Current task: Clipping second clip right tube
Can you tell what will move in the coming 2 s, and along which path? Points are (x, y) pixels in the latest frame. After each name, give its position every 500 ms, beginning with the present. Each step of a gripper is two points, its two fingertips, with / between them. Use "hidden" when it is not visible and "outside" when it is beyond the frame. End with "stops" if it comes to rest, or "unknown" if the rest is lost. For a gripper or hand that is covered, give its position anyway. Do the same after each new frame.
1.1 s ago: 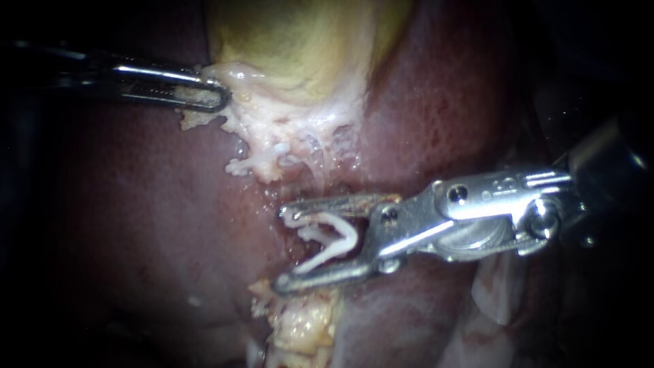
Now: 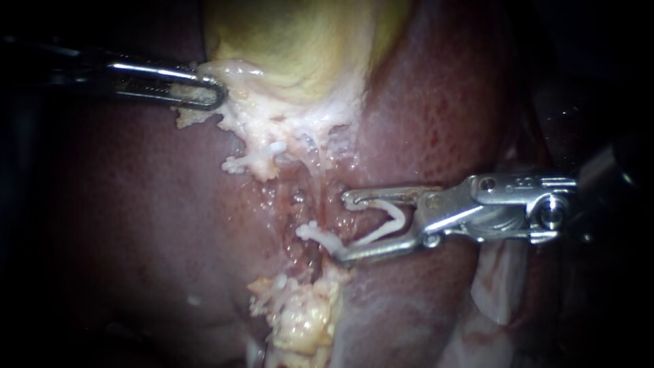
white surgical clip: (357, 227) (345, 226) (333, 225) (324, 228) (318, 242)
right gripper: (343, 197)/(336, 258) (330, 202)/(323, 256) (315, 208)/(308, 255) (295, 214)/(289, 261) (287, 224)/(280, 277)

